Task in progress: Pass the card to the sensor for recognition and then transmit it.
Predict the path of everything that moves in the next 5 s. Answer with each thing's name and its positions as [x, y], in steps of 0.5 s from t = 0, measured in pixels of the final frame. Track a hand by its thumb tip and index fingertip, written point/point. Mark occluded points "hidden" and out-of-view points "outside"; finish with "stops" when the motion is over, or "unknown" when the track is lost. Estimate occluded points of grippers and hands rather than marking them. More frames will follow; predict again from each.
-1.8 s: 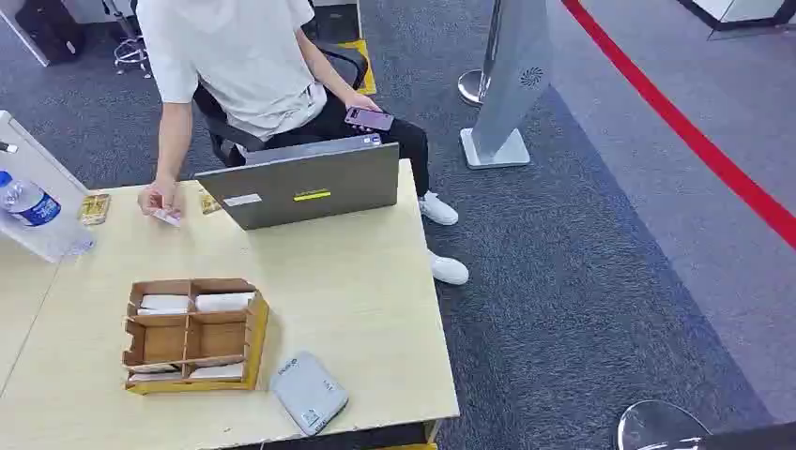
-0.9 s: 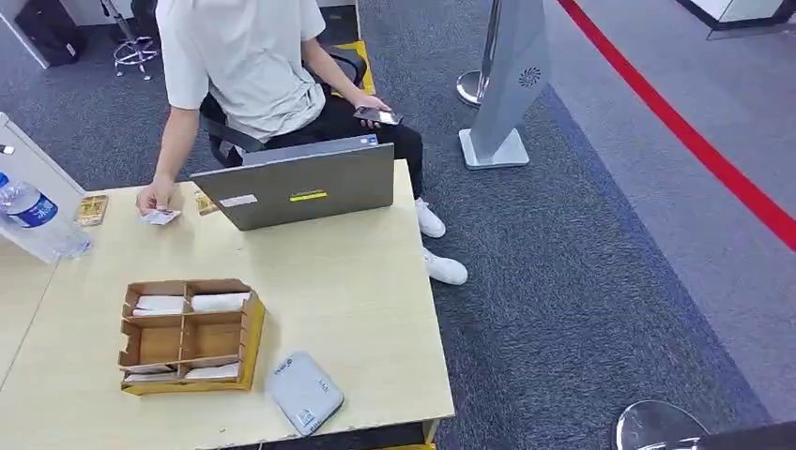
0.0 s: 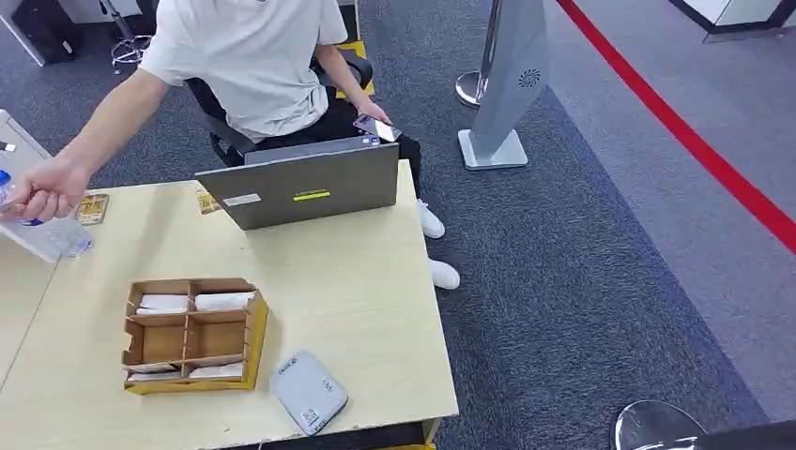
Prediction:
white ID card: [7, 209] hidden [41, 195] [35, 198] [21, 195] [12, 193] [20, 211] [90, 261] [157, 287] [178, 313] [221, 352]
smartphone: [377, 128] [373, 129] [371, 129] [371, 129] [371, 129] [371, 129] [371, 126] [356, 108] [353, 113] [351, 120] [349, 120]
five-fingered robot hand: outside outside outside outside outside outside outside [96, 265]/[92, 255] [156, 291]/[157, 282] [175, 317]/[176, 309] [220, 356]/[222, 346]
human hand on the left: [12, 201]/[5, 215] [2, 193]/[2, 210] [19, 193]/[27, 204] [19, 192]/[33, 200] [10, 188]/[20, 200] [73, 152]/[83, 167] [198, 101]/[206, 116] [242, 95]/[233, 109] [247, 94]/[257, 104] [249, 94]/[265, 104] [248, 94]/[265, 104]
human hand on the right: [391, 124]/[378, 135] [386, 125]/[375, 137] [385, 126]/[373, 137] [384, 126]/[373, 137] [384, 126]/[373, 137] [384, 126]/[373, 137] [384, 121]/[373, 134] [368, 100]/[358, 119] [362, 104]/[352, 123] [358, 111]/[348, 130] [356, 112]/[346, 130]

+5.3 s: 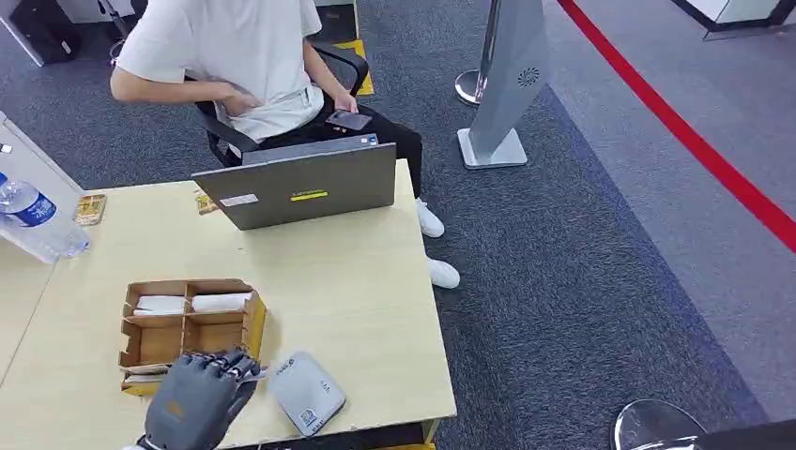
white ID card: [251, 377] [259, 384] [259, 384] [259, 386] [258, 390] [255, 395] [253, 399] [174, 328] hidden hidden [12, 191]
five-fingered robot hand: [251, 380]/[255, 370] [256, 388]/[261, 378] [256, 388]/[261, 378] [257, 389]/[261, 379] [256, 394]/[260, 384] [253, 399]/[257, 389] [251, 404]/[254, 394] [166, 336]/[168, 326] outside outside [1, 203]/[4, 186]
human hand on the left: [246, 94]/[264, 103] [239, 94]/[254, 107] [239, 96]/[254, 107] [234, 97]/[245, 110] [230, 100]/[238, 114] [231, 100]/[240, 114] [231, 101]/[242, 113] [246, 95]/[258, 111] [160, 155]/[108, 153] [90, 197]/[3, 185] [77, 198]/[5, 189]

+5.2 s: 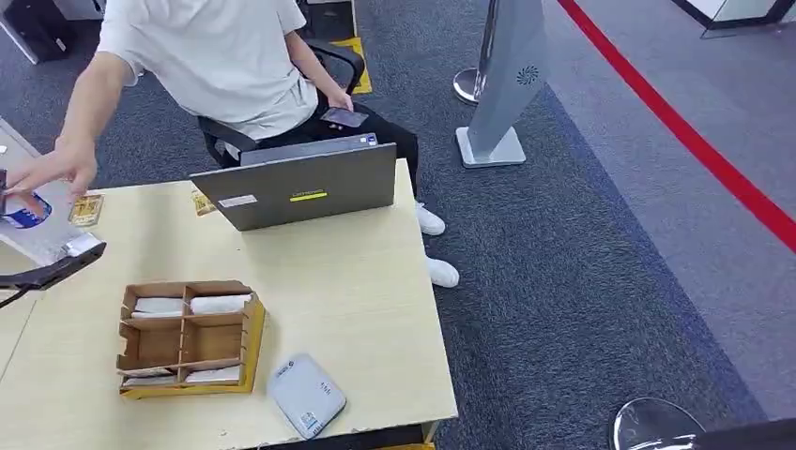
white ID card: [12, 191] [109, 197] [152, 210] [164, 214] [168, 215] [173, 223] [177, 229] stops
yellow printed card: [209, 201] [209, 201] [209, 201] [209, 201] [209, 201] [209, 201] [209, 201] [172, 215] [151, 231] [182, 257] hidden
yellow printed card: hidden hidden hidden hidden hidden hidden hidden hidden [148, 233] [178, 259] hidden
yellow printed card: hidden hidden hidden hidden hidden hidden hidden hidden [149, 231] [180, 257] hidden
smartphone: [345, 117] [337, 115] [332, 120] [333, 123] [340, 122] [341, 120] [342, 119] [345, 127] [347, 135] [347, 140] hidden
five-fingered robot hand: [1, 203]/[4, 186] [83, 217]/[91, 164] [143, 294]/[154, 221] [168, 358]/[177, 286] [172, 397]/[177, 321] [170, 397]/[177, 321] [169, 399]/[174, 322] [161, 401]/[164, 322] [154, 403]/[157, 322] [154, 404]/[154, 324] [154, 406]/[143, 328]
human hand on the left: [72, 199]/[6, 190] [134, 190]/[106, 194] [162, 196]/[150, 209] [174, 201]/[158, 215] [180, 201]/[160, 215] [196, 197]/[184, 212] [209, 193]/[200, 208] [165, 209]/[159, 223] [137, 226]/[135, 239] [174, 264]/[179, 278] [197, 352]/[211, 367]
human hand on the right: [352, 109]/[341, 127] [345, 108]/[331, 124] [341, 114]/[327, 128] [344, 117]/[330, 131] [348, 116]/[335, 129] [350, 114]/[336, 129] [351, 113]/[337, 129] [356, 121]/[343, 133] [359, 129]/[347, 138] stops

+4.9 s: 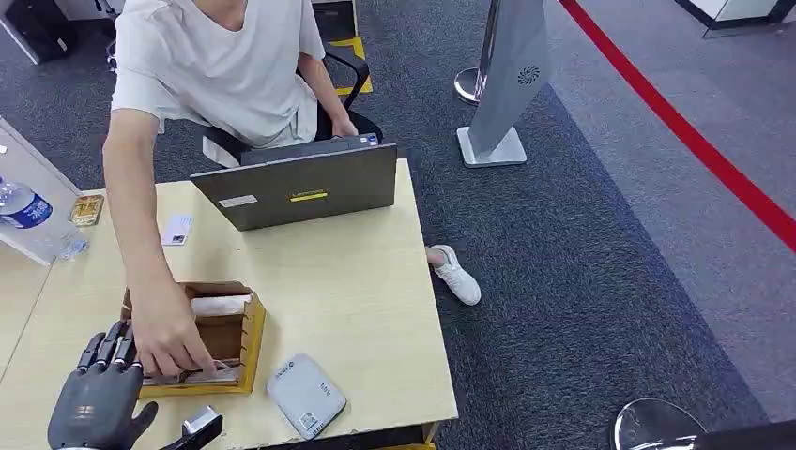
yellow printed card: hidden hidden [220, 359] [222, 351] [224, 339] [224, 339] [224, 339] [224, 339] [222, 341] [222, 335] [223, 323]
yellow printed card: hidden hidden [194, 385] [195, 385] [197, 385] [197, 385] [197, 385] [197, 385] [197, 389] [193, 381] [188, 365]
yellow printed card: hidden hidden [169, 277] [160, 322] [147, 384] [148, 387] [148, 387] [148, 387] [154, 385] [130, 353] [66, 278]
five-fingered robot hand: [154, 405]/[143, 328] [152, 408]/[145, 330] [149, 411]/[146, 331] [149, 414]/[148, 333] [149, 415]/[149, 334] [149, 416]/[150, 335] [150, 419]/[151, 338] [151, 412]/[154, 345] [153, 400]/[158, 367] [130, 360]/[135, 349] [67, 284]/[68, 272]
human hand on the left: [199, 359]/[214, 374] [189, 322]/[199, 341] [179, 285]/[184, 307] [152, 310]/[147, 332] [121, 364]/[106, 385] [120, 363]/[106, 381] [82, 325]/[51, 338] [122, 257]/[98, 267] [134, 242]/[115, 254] [119, 245]/[106, 257] [73, 241]/[69, 253]
human hand on the right: [357, 134]/[346, 142] [358, 134]/[346, 142] [359, 134]/[347, 142] [359, 134]/[347, 142] [358, 134]/[347, 142] [356, 134]/[346, 142] [358, 134]/[347, 142] [370, 132]/[359, 140] [373, 132]/[362, 140] stops

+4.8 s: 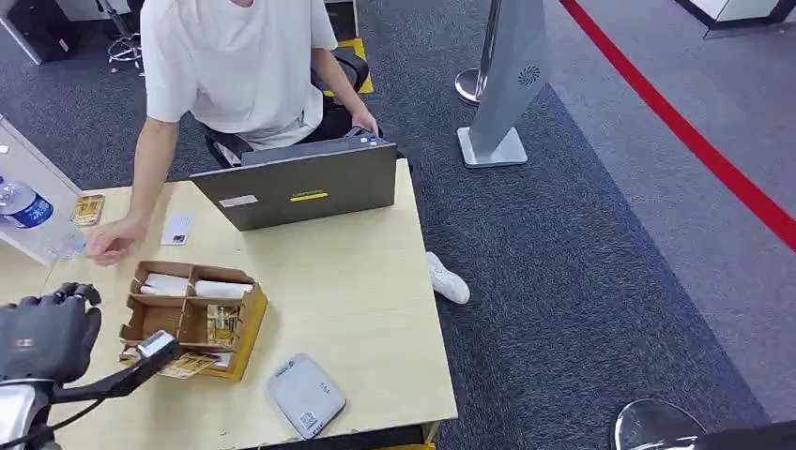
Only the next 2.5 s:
yellow printed card: [87, 307] [35, 235] [87, 230] [140, 226] [155, 237] [160, 252]
five-fingered robot hand: [94, 312]/[96, 300] [26, 242]/[26, 230] outside outside outside outside
human hand on the left: [97, 249]/[92, 260] [37, 229]/[34, 244] [89, 226]/[83, 236] [141, 223]/[132, 229] [157, 235]/[150, 240] [164, 250]/[159, 256]

